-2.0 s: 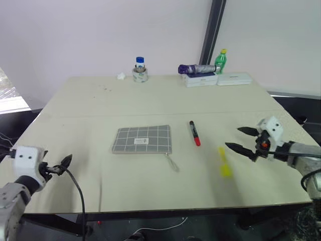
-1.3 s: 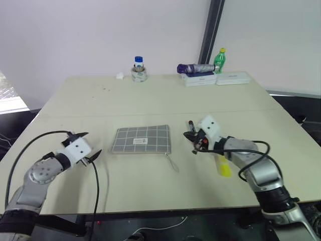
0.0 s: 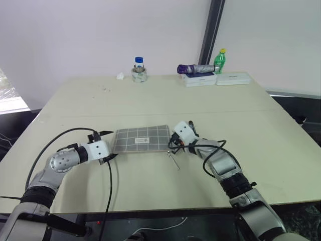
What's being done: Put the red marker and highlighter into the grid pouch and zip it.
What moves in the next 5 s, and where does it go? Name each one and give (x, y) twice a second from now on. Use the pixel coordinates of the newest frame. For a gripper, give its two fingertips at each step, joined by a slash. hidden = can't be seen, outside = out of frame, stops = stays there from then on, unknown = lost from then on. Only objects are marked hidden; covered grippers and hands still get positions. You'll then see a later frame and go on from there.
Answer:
grey grid pouch: (142, 140) (142, 140) (140, 140) (139, 141) (139, 141) (140, 141) (138, 134) (139, 128) (143, 127) (147, 126) (156, 119)
left gripper: (114, 132)/(118, 154) (121, 141)/(124, 155) (119, 147)/(121, 158) (108, 140)/(112, 161) (114, 134)/(114, 152) (127, 147)/(126, 150) (123, 142)/(124, 144) (124, 137)/(126, 138) (129, 136)/(131, 137) (134, 135)/(136, 136) (138, 134)/(140, 135)
right gripper: (170, 141)/(169, 144) (169, 141)/(168, 144) (168, 141)/(167, 144) (166, 141)/(165, 144) (166, 141)/(165, 144) (166, 141)/(165, 144) (177, 131)/(174, 133) (180, 122)/(176, 125) (173, 120)/(169, 123) (167, 117)/(162, 122) (137, 140)/(136, 141)

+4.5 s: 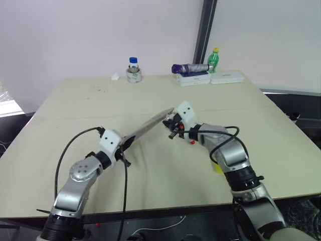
grey grid pouch: (147, 126) (156, 119) (150, 116) (146, 113) (152, 116) (156, 118) (160, 119) (162, 120) (161, 120) (164, 125) (169, 136)
red and black marker: (190, 132) (191, 133) (192, 133) (192, 131) (187, 123) (184, 122) (184, 127) (185, 129) (190, 124) (191, 128) (181, 139)
left gripper: (134, 135)/(136, 136) (138, 134)/(140, 135) (133, 131)/(135, 132) (130, 128)/(132, 130) (135, 130)/(137, 132) (139, 132)/(141, 133) (143, 133)/(144, 135) (144, 133)/(146, 135) (142, 133)/(144, 135) (145, 135)/(147, 137) (152, 143)/(153, 145)
right gripper: (167, 117)/(162, 122) (137, 140)/(136, 141) (165, 134)/(159, 140) (192, 127)/(184, 137) (193, 125)/(189, 130) (193, 125)/(191, 129) (193, 129)/(191, 133) (194, 130)/(192, 134) (201, 125)/(198, 130) (200, 128)/(198, 133) (190, 135)/(188, 143)

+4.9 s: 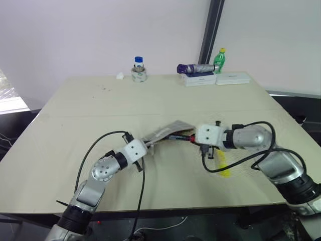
grey grid pouch: (169, 134) (171, 142) (166, 128) (169, 126) (172, 127) (177, 129) (181, 132) (185, 135) (185, 131) (184, 124) (183, 117)
red and black marker: (183, 138) (175, 143) (166, 129) (169, 128) (173, 129) (178, 131) (179, 132) hidden hidden hidden hidden
yellow highlighter: (223, 161) (225, 162) (225, 162) (225, 159) (220, 146) (200, 138) (198, 139) (192, 139) (189, 138) hidden hidden
left gripper: (151, 141)/(152, 143) (156, 149)/(156, 151) (148, 135)/(149, 137) (151, 134)/(152, 136) (154, 135)/(155, 137) (158, 135)/(159, 137) (163, 139)/(164, 141) (168, 142)/(169, 144) (168, 138)/(169, 140) (171, 133)/(171, 132) (174, 128)/(173, 127)
right gripper: (192, 136)/(191, 141) (183, 132)/(180, 153) (218, 138)/(209, 153) (232, 155)/(222, 164) (225, 148)/(220, 153) (206, 138)/(203, 144) (200, 137)/(198, 144) (195, 131)/(191, 144) (197, 122)/(189, 142) (189, 122)/(178, 138) (181, 124)/(170, 134)

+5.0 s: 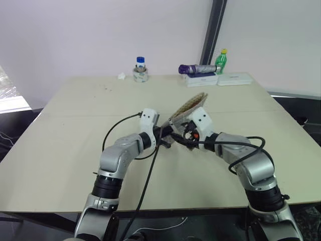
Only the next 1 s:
grey grid pouch: (183, 117) (181, 121) (179, 128)
left gripper: (174, 128)/(173, 127) (171, 129)/(169, 128) (165, 133)/(164, 132)
right gripper: (181, 124)/(170, 134) (188, 121)/(185, 124) (214, 110)/(213, 111)

